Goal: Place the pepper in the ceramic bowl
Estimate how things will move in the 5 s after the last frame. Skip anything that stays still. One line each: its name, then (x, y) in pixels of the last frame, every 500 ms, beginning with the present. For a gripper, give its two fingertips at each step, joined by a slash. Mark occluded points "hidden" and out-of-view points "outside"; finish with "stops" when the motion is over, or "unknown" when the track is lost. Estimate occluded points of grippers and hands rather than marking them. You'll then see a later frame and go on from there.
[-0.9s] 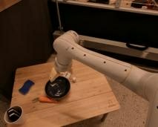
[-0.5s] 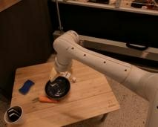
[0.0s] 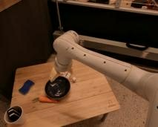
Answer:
robot's right gripper: (52, 80)/(69, 72) (52, 80)/(69, 72) (51, 81)/(68, 73) (45, 88)/(62, 80) (37, 94)/(53, 83) (34, 99)/(48, 86) (31, 103)/(44, 88) (29, 107)/(40, 91) (30, 110)/(41, 94) (33, 110)/(44, 94) (33, 110)/(44, 95)

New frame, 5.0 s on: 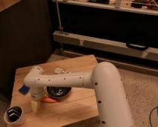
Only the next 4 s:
orange carrot-shaped pepper: (47, 100) (47, 100) (46, 102) (44, 104) (45, 94) (49, 85) (54, 85) (57, 85) (57, 85)
robot's right gripper: (33, 110)/(44, 95) (34, 111)/(44, 96) (36, 110)/(45, 98) (39, 105)/(42, 101) (40, 95)/(40, 94) (47, 80)/(47, 79) (53, 81)/(56, 79) (50, 86)/(59, 77) (48, 86)/(60, 76)

